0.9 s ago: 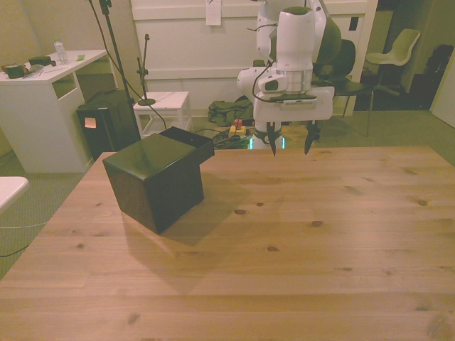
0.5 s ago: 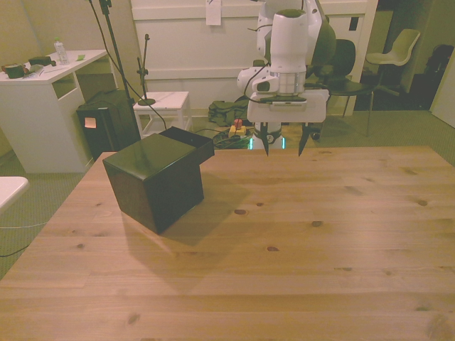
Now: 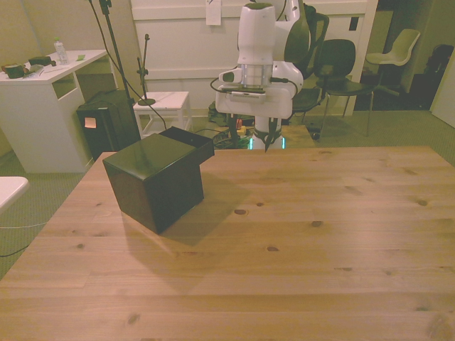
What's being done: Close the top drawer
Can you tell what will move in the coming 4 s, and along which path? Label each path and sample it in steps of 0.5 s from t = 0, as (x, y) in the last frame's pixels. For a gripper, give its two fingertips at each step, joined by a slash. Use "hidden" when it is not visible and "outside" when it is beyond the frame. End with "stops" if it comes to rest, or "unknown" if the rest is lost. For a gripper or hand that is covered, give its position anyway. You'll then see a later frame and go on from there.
black top drawer: (171, 154) (171, 154) (171, 154) (171, 154) (171, 154) (171, 154) (166, 157) (156, 162) (153, 164)
gripper: (240, 145)/(267, 149) (221, 141)/(248, 146) (212, 142)/(238, 146) (211, 141)/(237, 146) (222, 132)/(235, 134) (222, 127)/(227, 128) (195, 137)/(195, 137) (182, 145)/(182, 145) (204, 160)/(204, 160)

